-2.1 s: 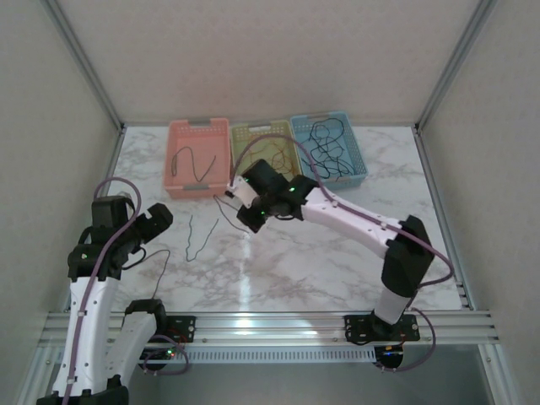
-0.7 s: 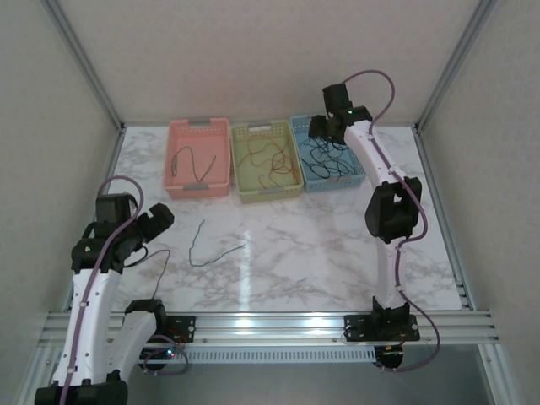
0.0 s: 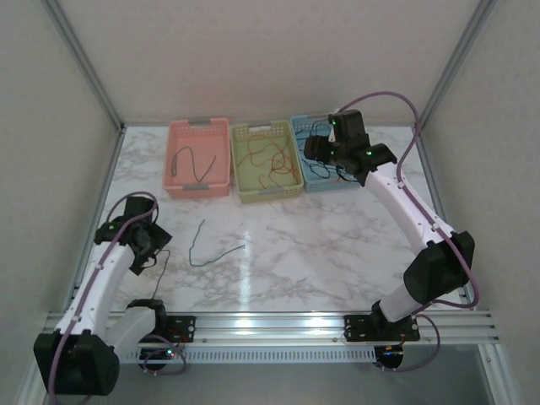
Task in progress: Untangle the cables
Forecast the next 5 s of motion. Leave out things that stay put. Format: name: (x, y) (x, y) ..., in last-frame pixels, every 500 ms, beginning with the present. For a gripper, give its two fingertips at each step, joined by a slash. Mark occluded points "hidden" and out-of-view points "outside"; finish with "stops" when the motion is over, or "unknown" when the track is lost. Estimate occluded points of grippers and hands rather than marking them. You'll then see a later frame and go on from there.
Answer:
black cable: (154, 267) (154, 267) (154, 267) (154, 267) (156, 269) (201, 231) (213, 221) (224, 210) (236, 200) (280, 151) (306, 139)
left gripper: (142, 267)/(167, 243) (156, 262)/(179, 243) (159, 259)/(180, 242) (168, 251)/(171, 250) (167, 249)/(170, 248) (186, 214)/(189, 216) (198, 203)/(201, 205) (210, 192)/(212, 194) (221, 181)/(224, 183) (192, 190)/(201, 200) (179, 214)/(195, 217)
right gripper: (308, 147)/(316, 157) (310, 154)/(316, 165) (310, 154)/(316, 165) (310, 154)/(316, 165) (310, 155)/(316, 166) (310, 155)/(317, 166) (287, 174)/(296, 177) (263, 193)/(274, 189) (240, 212)/(252, 200) (279, 171)/(284, 169) (300, 148)/(304, 153)

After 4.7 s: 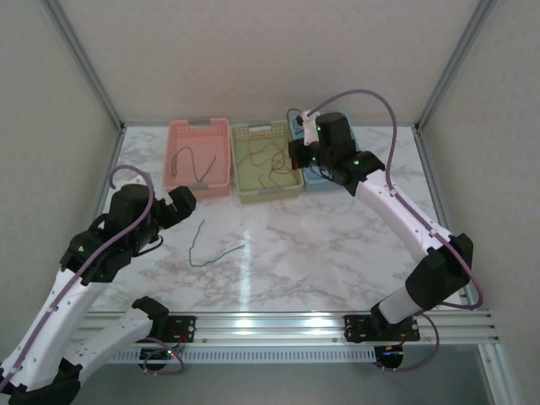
black cable: (298, 131) (312, 145) (324, 157) (327, 160) stops
green cable: (208, 250) (208, 250) (208, 250) (208, 250) (208, 250) (202, 230) (196, 161) (195, 148) (197, 148) stops
left gripper: (181, 194)/(192, 207) (178, 227)/(197, 225) (176, 256)/(201, 242) (180, 265)/(201, 256) (189, 260)/(192, 259) (185, 244)/(188, 243) (179, 178)/(183, 177) (181, 160)/(184, 159) (185, 157)/(188, 156) (185, 159)/(189, 158) (181, 152)/(191, 149)
right gripper: (294, 154)/(296, 157) (303, 145)/(309, 150) (312, 136)/(321, 144) (319, 132)/(326, 142) (319, 136)/(326, 146) (320, 137)/(326, 147) (322, 140)/(329, 150) (324, 144)/(331, 154) (324, 146)/(331, 156) (324, 148)/(331, 158) (326, 152)/(333, 161)

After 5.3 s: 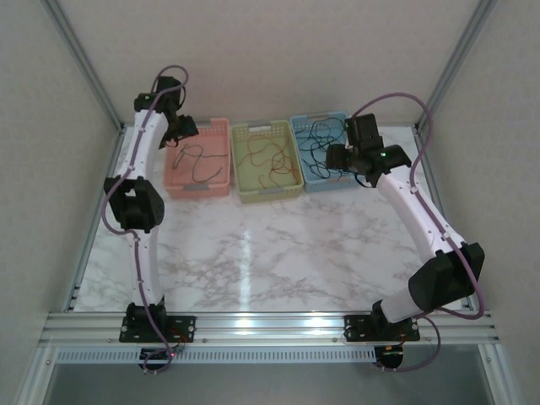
left gripper: (173, 140)/(193, 132) (172, 136)/(185, 144) (171, 160)/(183, 170) (170, 184)/(181, 196) (170, 189)/(181, 201) (170, 189)/(180, 201) (169, 190)/(180, 202) (169, 191)/(180, 203) (159, 193)/(177, 199) (140, 201)/(174, 197) (133, 208)/(175, 198)
right gripper: (328, 156)/(336, 165) (327, 159)/(348, 159) (328, 166)/(348, 165) (329, 173)/(348, 171) (327, 169)/(346, 168) (326, 164)/(345, 164) (326, 170)/(348, 169) (327, 174)/(346, 172) (318, 150)/(338, 150) (316, 138)/(339, 141) (329, 154)/(355, 157)

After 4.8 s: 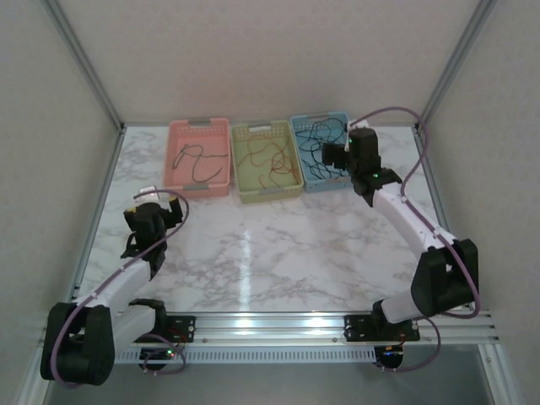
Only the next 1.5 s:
left gripper: (131, 208)/(173, 198) (137, 206)/(178, 198) (143, 204)/(184, 198) (149, 202)/(189, 198)
right gripper: (325, 147)/(349, 150) (336, 164)/(364, 168) (346, 181)/(380, 186) (357, 198)/(395, 203)

